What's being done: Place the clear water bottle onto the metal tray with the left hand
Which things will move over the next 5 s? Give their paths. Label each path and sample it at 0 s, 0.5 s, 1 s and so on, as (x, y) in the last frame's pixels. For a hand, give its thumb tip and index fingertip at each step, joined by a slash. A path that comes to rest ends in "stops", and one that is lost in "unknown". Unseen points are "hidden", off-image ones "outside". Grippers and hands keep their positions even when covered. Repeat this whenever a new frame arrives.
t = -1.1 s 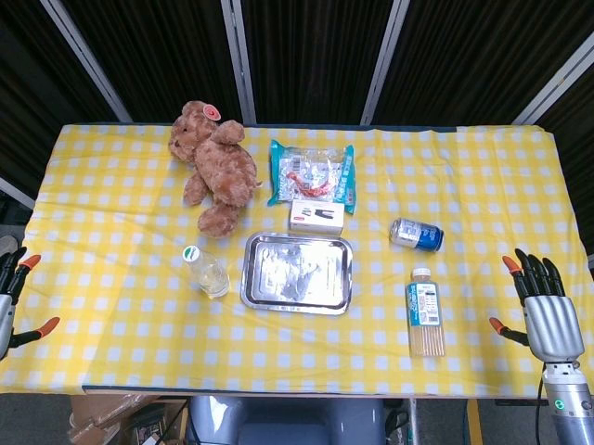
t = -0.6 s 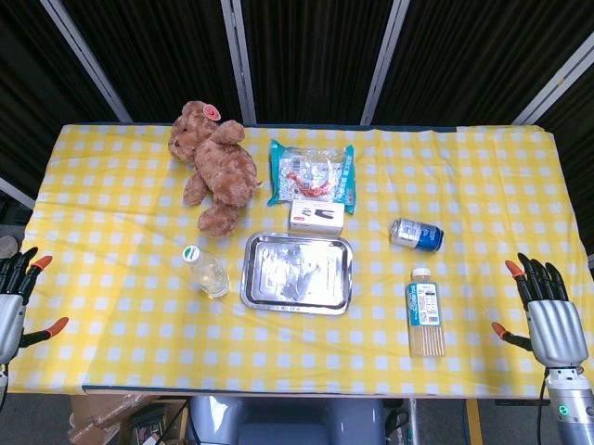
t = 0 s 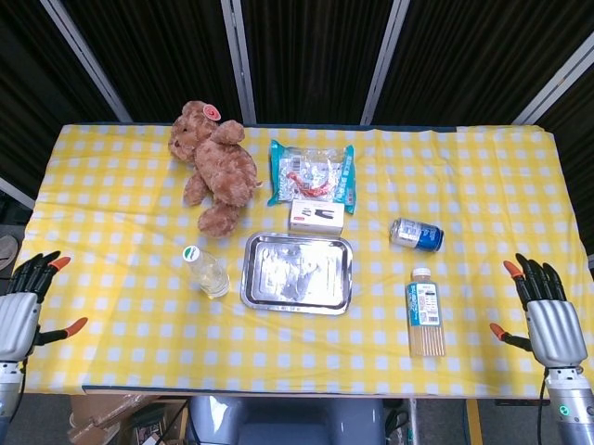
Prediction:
clear water bottle: (208, 273) (208, 273) (209, 273) (211, 273) (215, 271) (239, 264) (217, 262) (209, 266) (213, 263) (185, 261) (209, 262)
left robot hand: (87, 318)/(70, 259) (153, 310)/(140, 252) (204, 300)/(196, 248) (226, 294)/(222, 253) (233, 285)/(231, 260) (264, 283)/(264, 251) (239, 279)/(237, 249) (229, 283)/(226, 258) (237, 282)/(236, 252) (210, 277)/(208, 248) (229, 278)/(229, 253)
right robot hand: (490, 324)/(504, 261) (487, 325)/(500, 262) (486, 325)/(499, 263) (486, 326)/(499, 263) (486, 326)/(499, 263) (486, 326)/(498, 263) (484, 327)/(497, 264) (485, 327)/(497, 264) (482, 327)/(495, 264) stops

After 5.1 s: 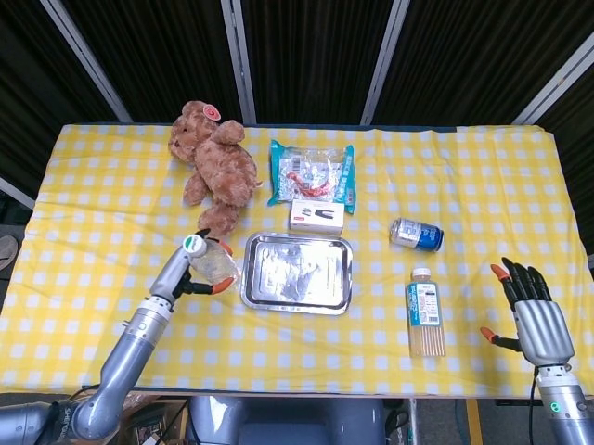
clear water bottle: (213, 262) (270, 274) (224, 261) (146, 250) (198, 260) (271, 265) (284, 262) (287, 267) (288, 272) stops
left robot hand: (232, 278)/(232, 253) (289, 292)/(289, 266) (244, 278)/(241, 251) (169, 263)/(165, 238) (217, 275)/(214, 250) (286, 281)/(285, 255) (299, 273)/(298, 250) (301, 281)/(297, 247) (277, 292)/(269, 233) (200, 294)/(191, 231) (82, 296)/(60, 240)

